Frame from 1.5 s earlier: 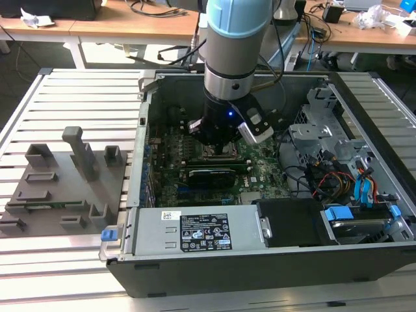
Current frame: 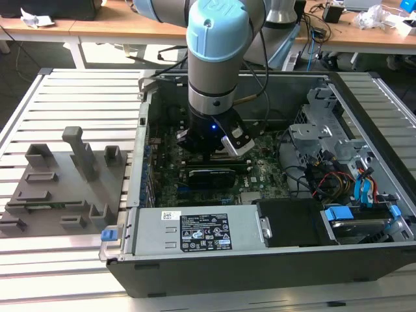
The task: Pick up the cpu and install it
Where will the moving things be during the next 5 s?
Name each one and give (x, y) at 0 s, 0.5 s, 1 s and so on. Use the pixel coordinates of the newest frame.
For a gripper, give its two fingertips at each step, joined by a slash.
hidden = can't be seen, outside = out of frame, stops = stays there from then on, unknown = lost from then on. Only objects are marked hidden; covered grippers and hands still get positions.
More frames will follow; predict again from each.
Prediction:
gripper: (204, 164)/(204, 164) (202, 163)/(202, 163) (201, 163)/(201, 163) (201, 163)/(201, 163) (201, 161)/(200, 161) (204, 159)/(204, 159) (212, 158)/(212, 158) (217, 156)/(217, 156) (219, 152)/(219, 152) (219, 147)/(219, 148) (220, 143)/(220, 143)

